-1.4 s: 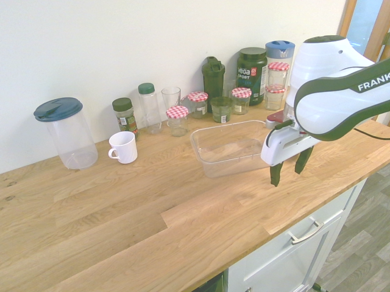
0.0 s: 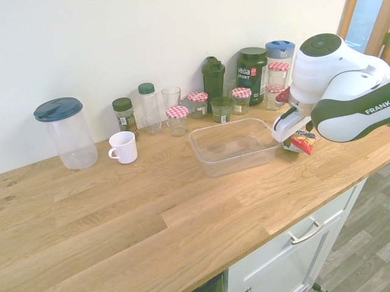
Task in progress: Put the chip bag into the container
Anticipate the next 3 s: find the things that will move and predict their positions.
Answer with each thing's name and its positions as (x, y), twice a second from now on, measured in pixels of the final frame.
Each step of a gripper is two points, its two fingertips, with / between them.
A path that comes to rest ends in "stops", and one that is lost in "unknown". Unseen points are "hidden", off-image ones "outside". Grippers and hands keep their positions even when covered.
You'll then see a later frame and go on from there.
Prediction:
red and white chip bag: (302, 141) (302, 140) (303, 139) (296, 136) (272, 127) (251, 122) (241, 136)
robot gripper: (288, 147)/(308, 131) (293, 145)/(308, 133) (298, 143)/(306, 135) (292, 135)/(296, 131) (267, 120)/(271, 116) (245, 111)/(249, 107) (233, 125)/(237, 121)

